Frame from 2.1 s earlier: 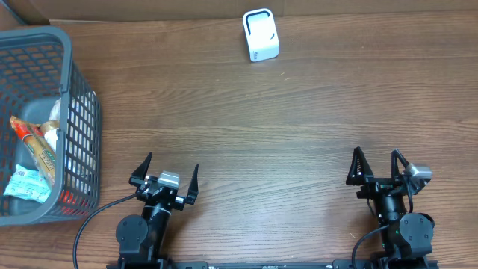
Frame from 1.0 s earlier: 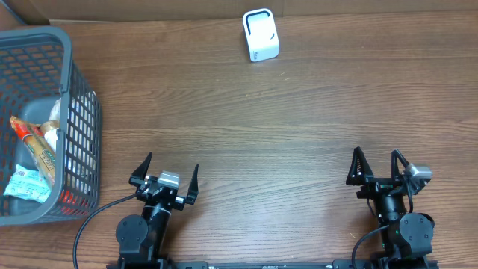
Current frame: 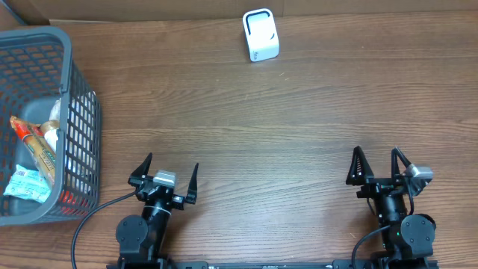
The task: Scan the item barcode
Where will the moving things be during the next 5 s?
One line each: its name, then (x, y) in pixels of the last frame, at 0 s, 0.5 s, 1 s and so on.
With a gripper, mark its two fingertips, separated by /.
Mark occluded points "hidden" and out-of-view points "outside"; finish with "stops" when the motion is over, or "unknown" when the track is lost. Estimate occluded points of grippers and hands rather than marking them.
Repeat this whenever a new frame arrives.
robot's left gripper: (154, 155)/(193, 164) (152, 154)/(193, 162) (146, 136)/(189, 146) (151, 111)/(192, 122) (153, 93)/(194, 101) (132, 95)/(175, 94) (53, 104)/(99, 84) outside/(12, 131) (23, 183)/(47, 150) (33, 183)/(53, 159) (52, 177)/(55, 174)
robot's right gripper: (356, 148)/(392, 148) (342, 159)/(379, 151) (351, 163)/(393, 151) (356, 147)/(402, 136) (343, 132)/(385, 122) (327, 127)/(362, 118) (324, 125)/(358, 118) stops

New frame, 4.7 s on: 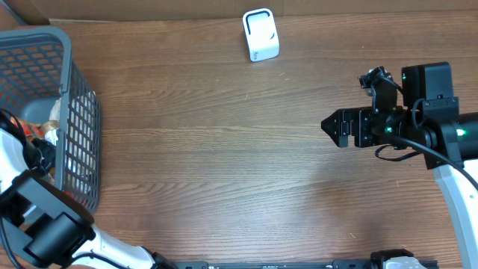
orange spaghetti packet: (43, 160) (35, 144) (23, 117) (31, 92) (125, 76) (211, 96) (240, 125) stops
white tube with gold cap: (58, 146) (56, 151) (52, 157) (49, 163) stops
robot's left gripper: (39, 186)/(58, 163) (52, 175)/(53, 174) (22, 130)/(24, 129) outside (121, 46)/(123, 45) (221, 107)/(223, 106) (235, 127)/(248, 124) (203, 67)/(230, 64) (10, 107)/(36, 82) (10, 163)/(24, 139) (47, 172)/(59, 153)

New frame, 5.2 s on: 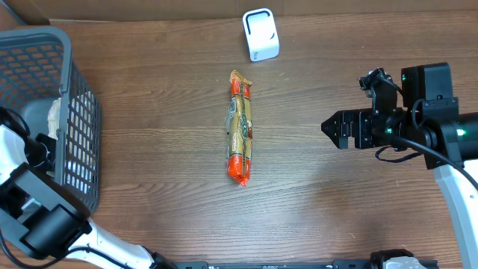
white tube with gold cap: (46, 162) (46, 157) (51, 145) (95, 87) (166, 86) (214, 117) (217, 123) stops
robot's left gripper: (54, 176)/(66, 157) (64, 172)/(65, 171) (37, 141)/(37, 140) (50, 67)/(51, 66) (186, 96)/(187, 96) (211, 125)/(212, 125) (208, 116)/(226, 117) (96, 43)/(144, 25) outside (23, 124)/(52, 98) (60, 134)/(87, 116)

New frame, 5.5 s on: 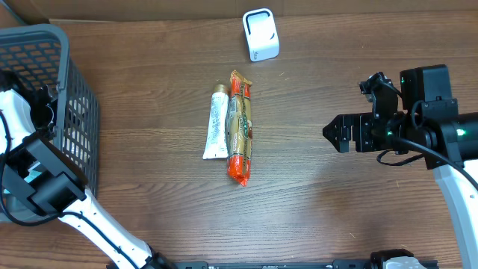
cream plastic pouch: (56, 138) (42, 119) (28, 100) (61, 79) (172, 68) (275, 111) (299, 131) stops
robot's left gripper: (69, 130)/(78, 124) (73, 129)/(74, 128) (32, 97)/(33, 96) (2, 50)/(4, 49) (176, 44)/(176, 44) (286, 106)/(286, 106) (279, 111)/(290, 112) (89, 42)/(126, 23) outside (7, 174)/(33, 141) (15, 183)/(43, 154)

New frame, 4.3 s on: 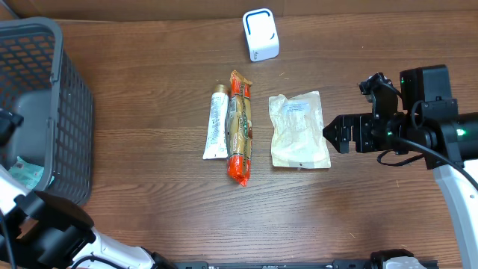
teal wipes packet: (24, 176) (24, 176) hidden hidden (41, 154) (111, 104) (186, 61) (257, 118) (264, 134) stops
robot's left gripper: outside/(19, 129) (9, 180)/(38, 150) (20, 188)/(48, 160) (31, 191)/(49, 169) (24, 147)/(25, 146) (34, 50)/(35, 49) (194, 74)/(195, 74) (269, 132)/(270, 132) (252, 134)/(278, 135) (239, 99)/(275, 104) (224, 87)/(265, 90)
robot's right gripper: (325, 133)/(361, 129) (324, 133)/(359, 130) (323, 134)/(358, 131) (323, 134)/(358, 131) (323, 134)/(358, 131) (323, 134)/(358, 131) (323, 131)/(358, 128) (323, 131)/(358, 128) (323, 131)/(358, 128) (321, 122)/(355, 120) (324, 119)/(348, 121)

